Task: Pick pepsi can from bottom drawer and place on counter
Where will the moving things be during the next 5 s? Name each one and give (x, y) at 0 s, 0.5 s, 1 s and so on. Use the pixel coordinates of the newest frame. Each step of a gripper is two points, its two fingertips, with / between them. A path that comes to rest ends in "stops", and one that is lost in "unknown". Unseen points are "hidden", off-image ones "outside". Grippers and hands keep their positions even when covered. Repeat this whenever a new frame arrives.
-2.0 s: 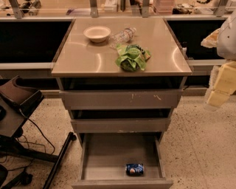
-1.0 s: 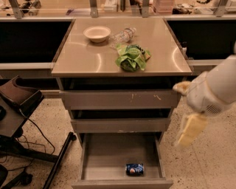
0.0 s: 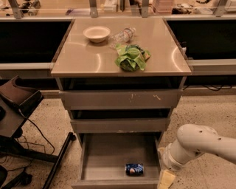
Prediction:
robot gripper: (161, 188)/(159, 149) (153, 182)/(156, 143) (146, 175)/(153, 137) (139, 170)/(149, 133) (132, 170)/(142, 135) (125, 169)/(135, 138) (121, 172)/(131, 142) (118, 173)/(127, 145) (117, 171)/(128, 143) (118, 169)/(132, 142) (120, 161)/(142, 137)

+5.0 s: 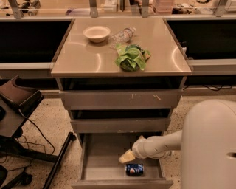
robot gripper: (120, 161)/(142, 137) (122, 159)/(145, 134) (121, 161)/(144, 137) (124, 166)/(146, 143) (124, 167)/(147, 145) (124, 169)/(146, 147) (125, 170)/(146, 150) (124, 172)/(143, 154) (122, 173)/(135, 159) (121, 174)/(127, 165) (121, 173)/(127, 166)

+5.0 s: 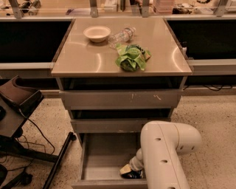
blue pepsi can: (132, 173) (136, 173) (140, 169) (146, 164) (151, 159) (155, 158) (158, 157) (161, 154) (164, 146) (165, 127) (167, 122)
gray drawer: (122, 160) (122, 160) (122, 162) (122, 164) (122, 166) stops
robot gripper: (121, 173)/(127, 166) (125, 170)/(130, 164) (129, 165)/(134, 160) (133, 159)/(139, 155) (138, 154)/(143, 149) (140, 152)/(146, 147) (143, 151)/(149, 145) (143, 148)/(148, 141) (144, 144)/(147, 133) (143, 126)/(146, 114) (145, 122)/(147, 110)

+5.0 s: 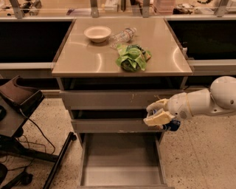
blue pepsi can: (167, 122) (161, 105) (153, 73) (148, 47) (147, 40) (143, 43) (139, 46) (147, 36) (162, 21) (162, 31) (161, 41)
robot gripper: (145, 122)/(147, 110) (141, 108)/(142, 95) (135, 79)/(134, 65) (129, 53)/(127, 37) (127, 45)/(126, 29) (126, 47)/(125, 33) (125, 50)/(124, 37) (131, 40)/(130, 27) (142, 24)/(143, 12) (143, 35)/(144, 23) (143, 45)/(143, 34)

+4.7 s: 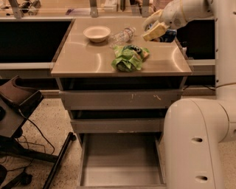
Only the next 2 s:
blue pepsi can: (163, 34) (161, 45) (159, 56) stops
robot gripper: (143, 38)/(144, 26) (143, 48)/(143, 38) (142, 59)/(142, 49) (141, 58)/(142, 48) (140, 58)/(142, 46)

